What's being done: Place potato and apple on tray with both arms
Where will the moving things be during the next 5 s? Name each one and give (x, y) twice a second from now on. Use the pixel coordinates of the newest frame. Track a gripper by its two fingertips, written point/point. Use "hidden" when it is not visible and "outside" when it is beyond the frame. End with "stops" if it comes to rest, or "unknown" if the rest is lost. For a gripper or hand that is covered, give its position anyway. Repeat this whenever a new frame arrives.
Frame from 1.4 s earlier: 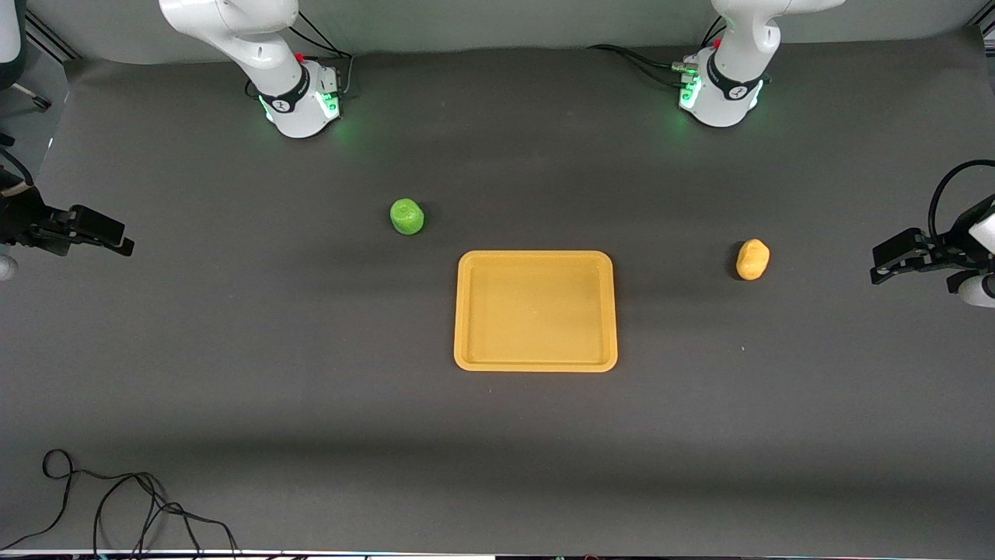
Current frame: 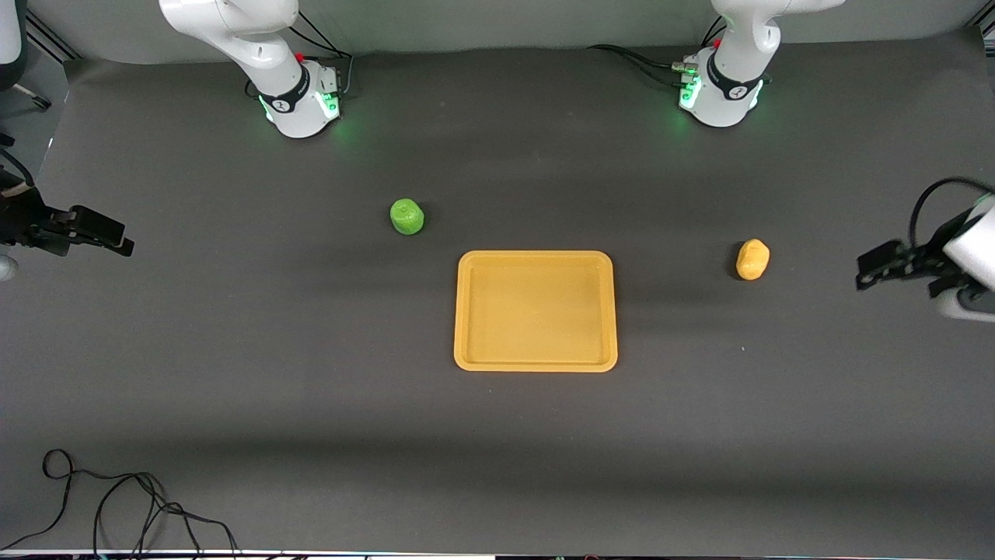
yellow potato: (752, 260) (752, 260) (752, 260) (743, 255) (729, 255) (674, 280) (612, 304) (594, 305) stops
robot's left gripper: (860, 286)/(927, 292) (794, 310)/(846, 312) (747, 289)/(790, 290) (734, 260)/(769, 270) (719, 259)/(740, 267) (646, 296)/(670, 299) (593, 320)/(615, 319) (579, 315)/(607, 314) (603, 309)/(651, 309) (809, 268)/(875, 270) (884, 238)/(951, 237)
robot's right gripper: (70, 250)/(128, 250) (69, 250)/(128, 250) (70, 250)/(129, 250) (72, 251)/(131, 251) (143, 240)/(202, 238) (309, 179)/(362, 179) (335, 138)/(384, 137) (366, 179)/(409, 178) (378, 204)/(417, 204) (384, 216)/(421, 219) (392, 221)/(420, 223)

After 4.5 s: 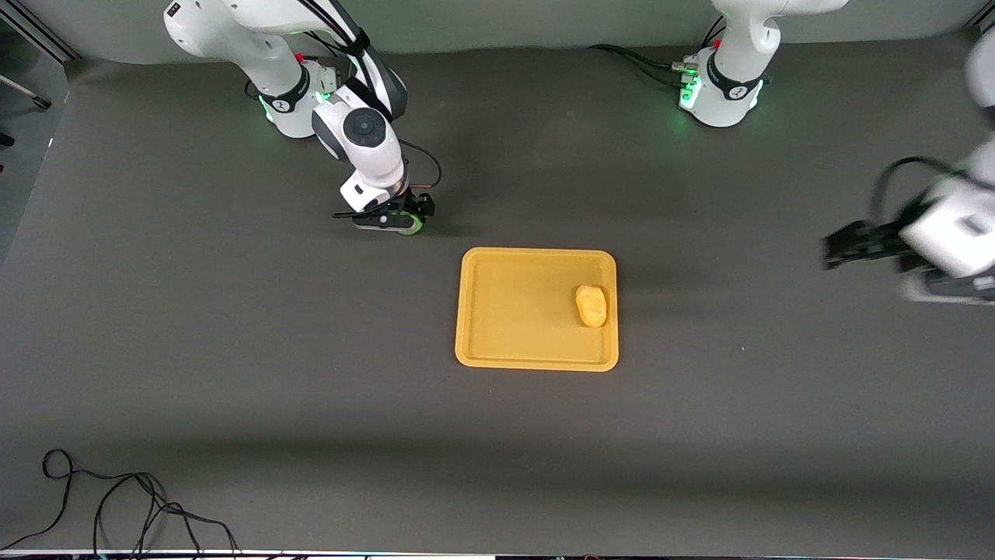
green apple: (407, 216) (406, 220) (365, 213) (373, 225) hidden hidden hidden hidden hidden (533, 311) (533, 311)
robot's left gripper: (827, 264)/(893, 267) (882, 236)/(948, 235) (869, 224)/(932, 224) (872, 229)/(937, 229) (875, 223)/(940, 222) (886, 220)/(954, 219) (887, 214)/(954, 213) (891, 210)/(958, 209) (881, 222)/(947, 222) (891, 222)/(957, 220) (888, 223)/(955, 222)
robot's right gripper: (384, 217)/(422, 219) (392, 222)/(421, 224) (345, 214)/(381, 217) (342, 217)/(384, 219) (437, 266)/(480, 267) (511, 288)/(547, 290) (517, 310)/(550, 313) (513, 311)/(554, 314) (506, 278)/(554, 283) (386, 241)/(445, 247) (193, 243)/(251, 245)

